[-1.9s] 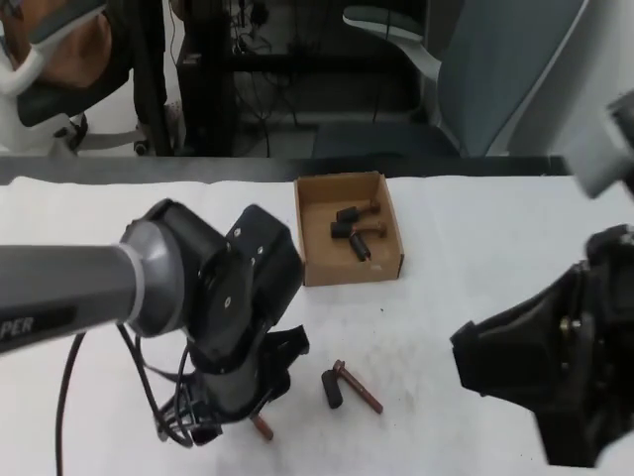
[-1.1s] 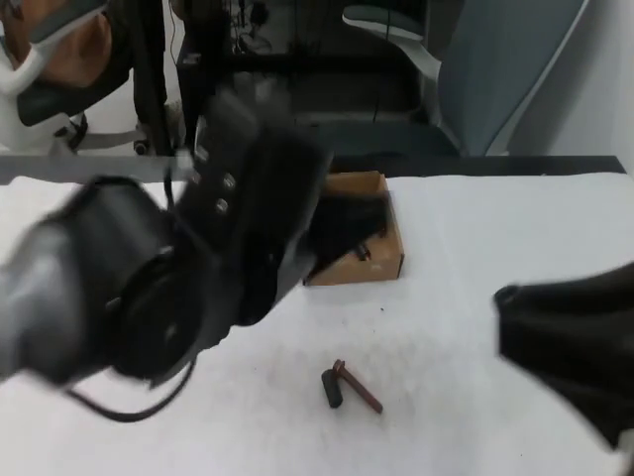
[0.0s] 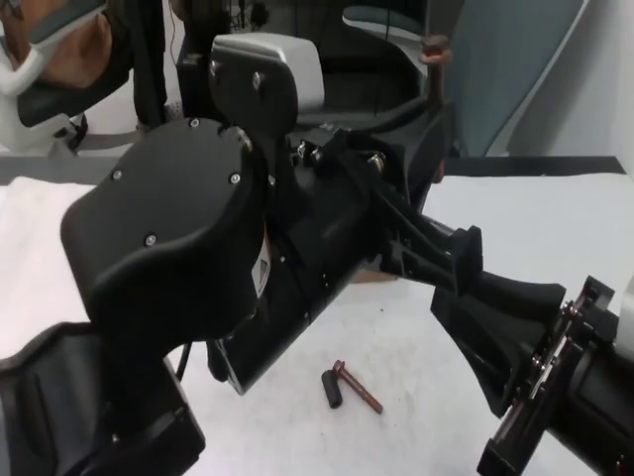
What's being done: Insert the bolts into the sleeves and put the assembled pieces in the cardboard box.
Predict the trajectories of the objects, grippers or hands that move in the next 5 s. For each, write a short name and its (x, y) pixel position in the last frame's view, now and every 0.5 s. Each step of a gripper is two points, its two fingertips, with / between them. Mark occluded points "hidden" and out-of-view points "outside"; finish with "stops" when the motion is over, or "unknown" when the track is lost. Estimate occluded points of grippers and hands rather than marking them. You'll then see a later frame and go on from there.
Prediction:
copper bolt: (437, 109) (454, 139) (457, 151) (460, 190) (466, 251) (473, 195) (411, 159) (355, 199) (327, 222) stops
black sleeve: (446, 297) (460, 260) (464, 244) hidden (469, 265) hidden hidden (337, 224) hidden hidden hidden
copper bolt: (358, 387) (358, 387) (358, 387) (358, 387) (358, 387) (358, 387) (358, 387) (358, 387) (358, 387) (370, 378) (377, 371)
black sleeve: (332, 389) (332, 389) (332, 389) (332, 389) (332, 389) hidden (332, 389) (332, 389) (335, 389) (345, 383) (360, 370)
left gripper: (430, 103)/(449, 113) (446, 133)/(469, 145) (447, 140)/(471, 152) (451, 170)/(479, 186) (431, 201)/(493, 232) (328, 331)/(379, 355) (311, 393)/(345, 390) (300, 385)/(337, 379) (301, 393)/(340, 387) (317, 404)/(354, 391) (332, 392)/(369, 376)
right gripper: (435, 301)/(450, 278) (450, 263)/(468, 241) (452, 247)/(473, 224) (454, 258)/(475, 235) (458, 267)/(480, 244) (463, 192)/(481, 176) (403, 156)/(417, 148) (351, 160)/(383, 166) (342, 166)/(384, 174) (353, 176)/(394, 173) (365, 183)/(403, 174)

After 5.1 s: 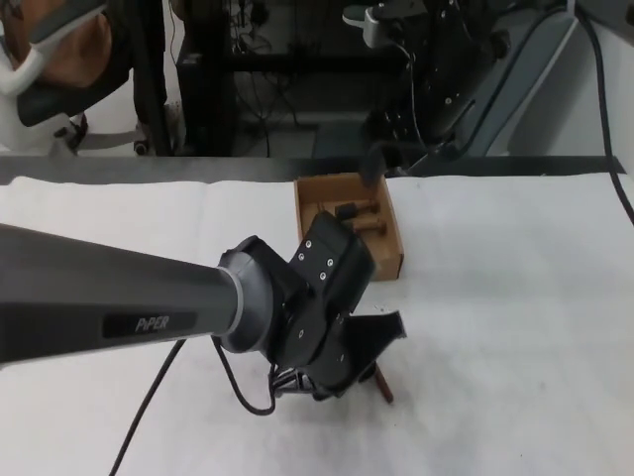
copper bolt: (377, 371) (378, 369) (378, 368) (378, 368) (378, 368) (389, 359) (360, 229) (288, 227) (285, 210) (285, 215) (299, 223)
black sleeve: (364, 367) (368, 363) (361, 364) hidden hidden hidden (251, 315) (293, 316) (307, 303) (293, 277) hidden
left gripper: (335, 388)/(372, 372) (342, 379)/(372, 366) (351, 370)/(369, 366) (275, 229)/(291, 232) (237, 272)/(253, 280) (249, 220)/(268, 230) (237, 297)/(257, 307) (280, 299)/(301, 315) (293, 286)/(316, 304) (278, 256)/(301, 275) (281, 242)/(304, 259)
right gripper: (368, 183)/(405, 174) (357, 194)/(392, 184) (359, 205)/(395, 193) (375, 319)/(399, 315) (364, 340)/(381, 329) (380, 359)/(394, 350) (348, 224)/(363, 216) (272, 213)/(284, 197) (268, 194)/(281, 177) (268, 199)/(282, 182) (264, 213)/(298, 194)

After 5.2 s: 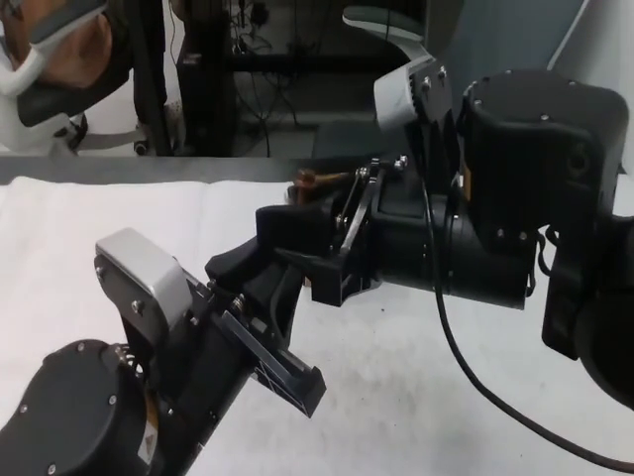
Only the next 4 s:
copper bolt: (307, 229) (325, 221) (344, 213) (359, 209) (358, 219) stops
left gripper: (282, 235)/(305, 252) (305, 224)/(328, 237) (327, 213)/(352, 222) (343, 192)/(371, 197) (339, 155)/(373, 159) outside outside outside (80, 338)/(94, 348)
right gripper: (260, 224)/(307, 202) (350, 243)/(396, 216) (441, 262)/(484, 231) (516, 279)/(556, 243) (524, 282)/(560, 246) outside outside outside (610, 402)/(621, 390)

